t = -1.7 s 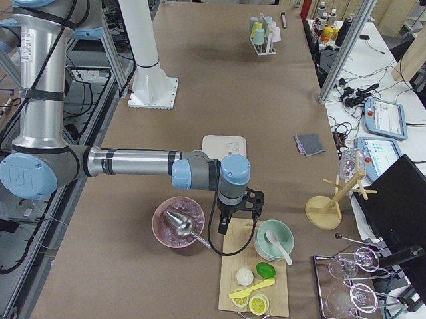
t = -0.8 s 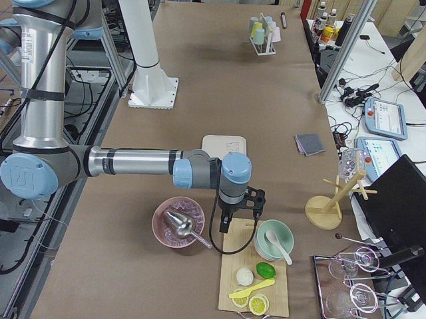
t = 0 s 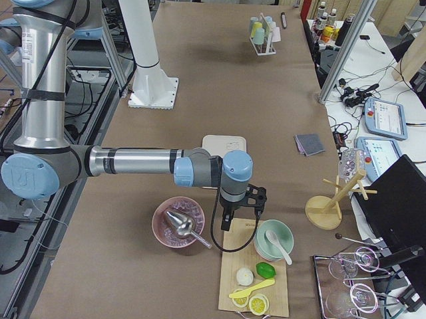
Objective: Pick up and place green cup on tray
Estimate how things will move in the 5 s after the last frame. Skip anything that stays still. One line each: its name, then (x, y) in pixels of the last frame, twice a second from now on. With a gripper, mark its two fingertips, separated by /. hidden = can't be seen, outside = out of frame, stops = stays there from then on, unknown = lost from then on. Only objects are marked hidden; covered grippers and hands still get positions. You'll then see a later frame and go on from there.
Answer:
robot's left gripper: outside outside outside outside outside outside/(259, 1) (266, 2)/(257, 14) (265, 9)/(254, 19) (262, 18)/(252, 25) (258, 28)/(249, 28) (256, 33)/(249, 29)
robot's right gripper: (231, 204)/(226, 227) (232, 203)/(227, 225) (233, 200)/(230, 223) (234, 198)/(231, 221) (234, 198)/(230, 221) (234, 185)/(230, 206) (230, 172)/(226, 190) (230, 175)/(227, 192) (229, 181)/(226, 199) stops

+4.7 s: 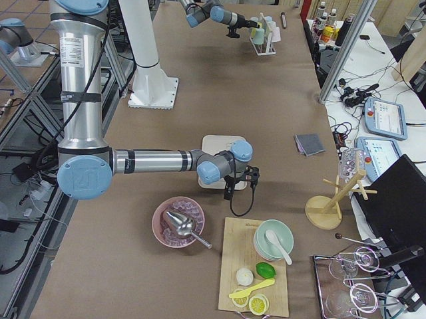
cream rectangular tray: (223, 161) (225, 162) (226, 162) (228, 158) (230, 148) (233, 136) (236, 120) (239, 103) (237, 97) (234, 94) (229, 93)
robot's left gripper: (257, 30)/(249, 29) (257, 34)/(249, 29) (257, 36)/(251, 30) (258, 38)/(252, 32) (259, 40)/(253, 34) (261, 44)/(255, 37) (262, 44)/(256, 37) stops
robot's right gripper: (229, 181)/(226, 197) (229, 184)/(227, 196) (228, 188)/(227, 193) (228, 189)/(228, 191) (231, 179)/(231, 180) (239, 158)/(239, 159) (249, 137)/(250, 138) (247, 123)/(247, 124) (242, 113)/(242, 113) (242, 110)/(242, 111) (235, 108)/(235, 109)

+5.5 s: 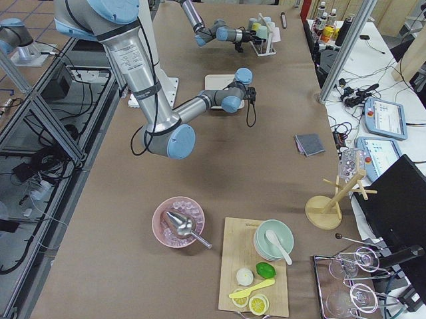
green cup: (262, 33) (263, 30) (264, 27) (264, 24) (264, 24) (264, 24) (264, 25) (260, 32) (253, 43) (243, 57) (239, 65)
robot's left gripper: (264, 42)/(261, 37) (265, 39)/(262, 34) (265, 37)/(262, 32) (266, 33)/(263, 28) (268, 29)/(265, 24) (270, 25)/(267, 23) (268, 30)/(265, 32) (265, 35)/(260, 41) (260, 45)/(252, 53) (249, 63)/(240, 70) (243, 74)/(235, 79)
robot's right gripper: (229, 109)/(229, 110) (229, 110)/(229, 111) (228, 110)/(228, 111) (229, 106)/(229, 113) (243, 111)/(241, 126) (260, 145)/(260, 161) (256, 184)/(256, 204) (248, 206)/(246, 228) (246, 208)/(242, 230) (244, 208)/(240, 230) (243, 206)/(239, 228)

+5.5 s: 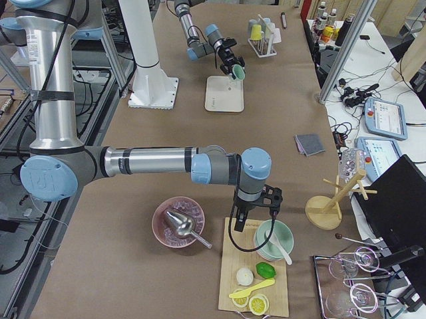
green cup: (237, 71) (234, 77) (231, 82) (229, 84) (228, 85) stops
robot's left gripper: (244, 80)/(235, 84) (242, 86)/(233, 90) (236, 89)/(227, 92) (233, 91)/(223, 94) (233, 91)/(223, 94) (233, 90)/(223, 93) (233, 86)/(220, 90) (233, 84)/(219, 88) (233, 79)/(218, 84) (240, 73)/(226, 78) (254, 63)/(241, 71)
robot's right gripper: (243, 206)/(238, 228) (244, 202)/(240, 225) (245, 200)/(241, 223) (245, 200)/(242, 222) (245, 199)/(242, 221) (245, 198)/(242, 220) (245, 198)/(242, 220) (246, 197)/(243, 219) (246, 197)/(242, 219) (249, 194)/(246, 216) (251, 191)/(249, 213)

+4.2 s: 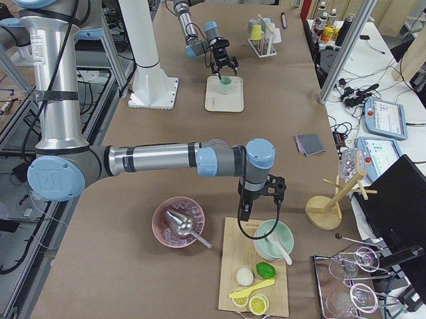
robot's left gripper: (235, 77)/(220, 81) (246, 69)/(233, 76) (259, 58)/(247, 68) (269, 43)/(258, 55) (274, 33)/(263, 45) (279, 20)/(269, 31) (277, 9)/(269, 19) (263, 2)/(259, 10) (241, 3)/(239, 9) outside/(230, 1) outside
robot's right gripper: (246, 196)/(244, 218) (250, 193)/(247, 215) (252, 189)/(250, 211) stops

